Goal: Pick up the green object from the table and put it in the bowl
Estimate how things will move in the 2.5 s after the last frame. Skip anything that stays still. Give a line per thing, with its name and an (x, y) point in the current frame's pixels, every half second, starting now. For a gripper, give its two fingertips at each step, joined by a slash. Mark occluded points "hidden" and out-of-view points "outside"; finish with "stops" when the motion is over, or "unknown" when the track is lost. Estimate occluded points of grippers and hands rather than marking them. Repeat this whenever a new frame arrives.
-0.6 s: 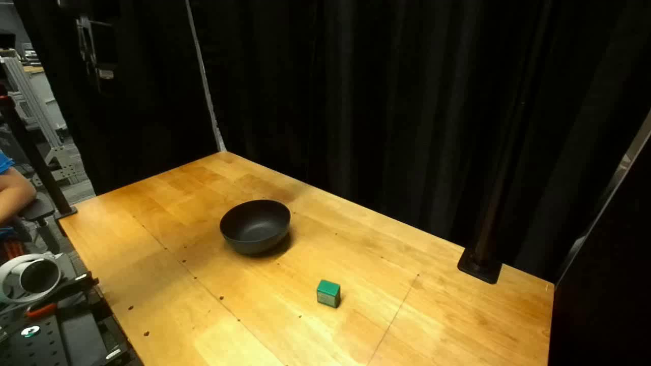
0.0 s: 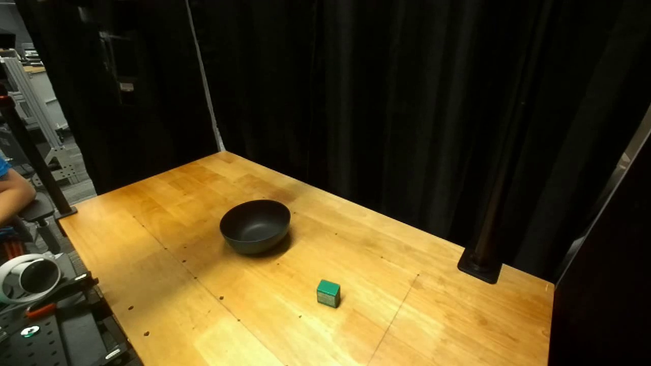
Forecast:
green block: (329, 294) (329, 294) (329, 294) (329, 294) (329, 285) (292, 227)
robot gripper: (129, 104)/(124, 100) (237, 186)/(236, 164) (304, 271)/(312, 238) (320, 295)/(330, 272) (325, 292)/(333, 280) (289, 233)/(296, 226)

